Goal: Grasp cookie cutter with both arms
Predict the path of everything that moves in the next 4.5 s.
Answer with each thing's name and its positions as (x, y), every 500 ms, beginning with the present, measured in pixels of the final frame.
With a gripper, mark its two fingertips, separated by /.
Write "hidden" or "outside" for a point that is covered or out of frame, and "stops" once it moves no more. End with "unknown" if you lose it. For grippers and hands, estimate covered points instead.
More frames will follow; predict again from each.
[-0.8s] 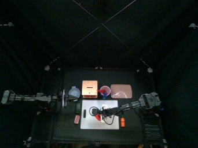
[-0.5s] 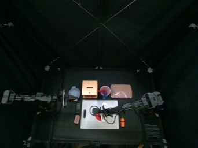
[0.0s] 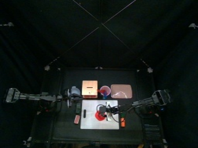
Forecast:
robot's left gripper: (82, 96)/(82, 102) (87, 100)/(86, 107) (91, 104)/(91, 110) (95, 111)/(95, 117) (96, 111)/(95, 119) (99, 112)/(98, 120) (100, 112)/(99, 117) (100, 114)/(100, 119) stops
robot's right gripper: (103, 117)/(103, 110) (108, 115)/(107, 108) (107, 115)/(106, 109) (106, 119)/(106, 112) (104, 119)/(104, 112) (103, 117)/(103, 111) (102, 117)/(103, 112) stops

